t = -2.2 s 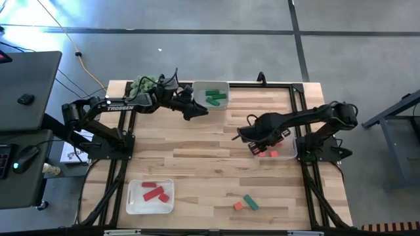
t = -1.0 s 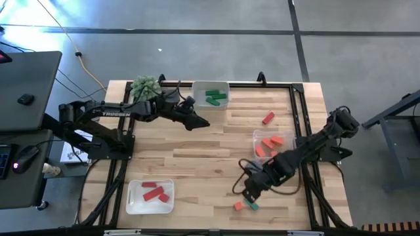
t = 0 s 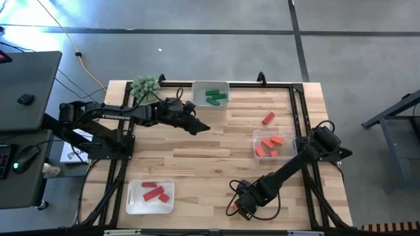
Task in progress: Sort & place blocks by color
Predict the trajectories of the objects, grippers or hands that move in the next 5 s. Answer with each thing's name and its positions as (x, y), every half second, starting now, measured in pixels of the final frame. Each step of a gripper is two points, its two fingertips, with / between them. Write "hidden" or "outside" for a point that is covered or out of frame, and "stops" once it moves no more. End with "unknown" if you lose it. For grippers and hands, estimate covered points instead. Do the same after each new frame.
robot's left gripper: (207, 126)/(210, 129) (206, 126)/(209, 128) (206, 125)/(209, 127) (204, 120)/(207, 120) (202, 111)/(205, 110) (202, 109)/(205, 108) (203, 109)/(207, 107) (204, 112)/(208, 109) (205, 115)/(209, 113) (208, 114)/(211, 113) (209, 113)/(210, 113)
robot's right gripper: (249, 208)/(255, 200) (250, 208)/(256, 200) (255, 201)/(256, 199) (248, 182)/(249, 179) (234, 149)/(236, 146) (225, 116)/(226, 114) (220, 112)/(221, 109) (212, 117)/(213, 114) stops

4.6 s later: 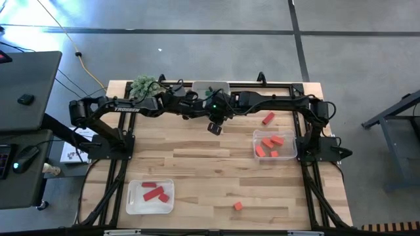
robot's left gripper: (209, 114)/(210, 113) (209, 113)/(210, 113) (209, 113)/(210, 113) (205, 105)/(206, 105) (201, 90)/(202, 90) (206, 94)/(207, 95) (208, 95)/(209, 96) (207, 95)/(210, 97) (210, 94)/(213, 96) (203, 92)/(206, 95) (201, 106)/(203, 109)
robot's right gripper: (210, 118)/(211, 116) (211, 116)/(212, 113) (209, 117)/(212, 111) (211, 116)/(217, 110) (211, 116)/(217, 110) (213, 116)/(219, 110) (213, 116)/(220, 110) (215, 118)/(222, 112) (214, 129)/(221, 124) (221, 152)/(225, 144) (226, 169)/(226, 159)

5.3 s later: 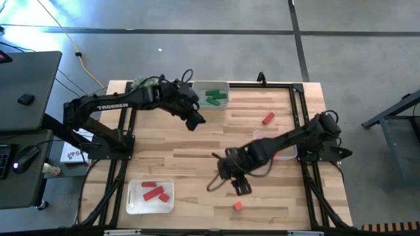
robot's left gripper: (203, 117)/(205, 121) (204, 132)/(206, 136) (204, 139)/(206, 142) (204, 139)/(206, 143) (204, 139)/(206, 143) (204, 136)/(206, 140) (204, 135)/(206, 139) (204, 126)/(206, 130) (205, 112)/(207, 116) (203, 101)/(205, 106) (202, 97)/(204, 102)
robot's right gripper: (231, 181)/(229, 170) (237, 206)/(232, 195) (237, 211)/(233, 201) (238, 212)/(234, 202) (238, 210)/(235, 202) (239, 207)/(237, 202) (239, 199)/(238, 194) (240, 171)/(240, 166) (250, 138)/(252, 134) (262, 132)/(266, 129) (264, 137)/(268, 136)

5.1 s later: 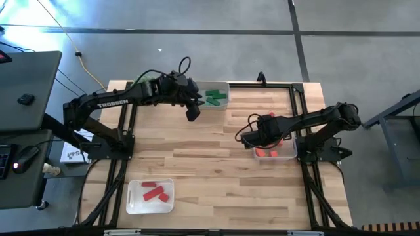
robot's right gripper: (264, 137)/(268, 136) (267, 139)/(272, 139) (269, 145)/(273, 144) (266, 145)/(274, 144) (264, 134)/(272, 132) (264, 122)/(269, 116) (265, 120)/(265, 113) (269, 120)/(267, 113) (268, 121)/(265, 115) (270, 123)/(267, 116) (267, 122)/(266, 118)

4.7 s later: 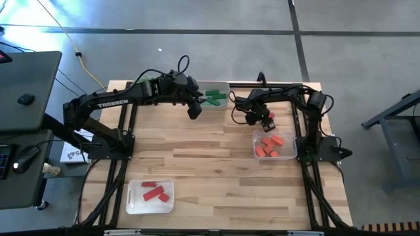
red rectangular block: (268, 118) (269, 119) (263, 119) (249, 112) (237, 108) (228, 109) (220, 109) (215, 109) (211, 106) (205, 104) (207, 108)
robot's left gripper: (203, 95)/(205, 100) (203, 95)/(205, 100) (205, 99)/(206, 103) (203, 97)/(204, 101) (202, 98)/(203, 101) (203, 108)/(203, 111) (203, 116)/(200, 118) (208, 110)/(204, 113) (209, 105)/(205, 108) (209, 105)/(204, 109) (206, 108)/(205, 109)
robot's right gripper: (270, 123)/(267, 117) (267, 122)/(266, 119) (262, 123)/(262, 120) (251, 110)/(252, 107) (234, 98)/(235, 95) (221, 100)/(222, 97) (217, 108)/(216, 105) (217, 111)/(215, 108) (213, 108)/(211, 105) (205, 105)/(203, 102) (206, 106)/(203, 103)

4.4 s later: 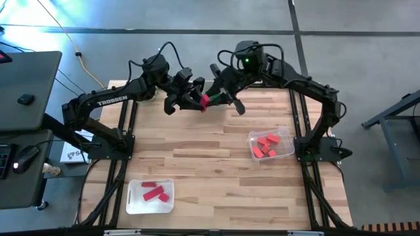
red rectangular block: (205, 103) (206, 107) (208, 111) (207, 120) (193, 149) (173, 176) hidden hidden hidden (146, 188) (146, 188)
robot's left gripper: (209, 105)/(204, 109) (206, 108)/(204, 109) (207, 109)/(206, 110) (209, 121)/(209, 122) (192, 149)/(192, 151) (171, 177)/(171, 179) (150, 191)/(150, 192) (146, 191)/(147, 192) (147, 189)/(149, 194) (169, 168)/(170, 173) (163, 135)/(161, 142)
robot's right gripper: (205, 105)/(203, 102) (205, 106)/(203, 102) (207, 108)/(202, 97) (215, 107)/(211, 96) (222, 101)/(219, 89) (224, 95)/(221, 83) (223, 95)/(221, 83) (223, 95)/(221, 84) (223, 95)/(221, 84) (222, 101)/(219, 90) (211, 93)/(211, 81)

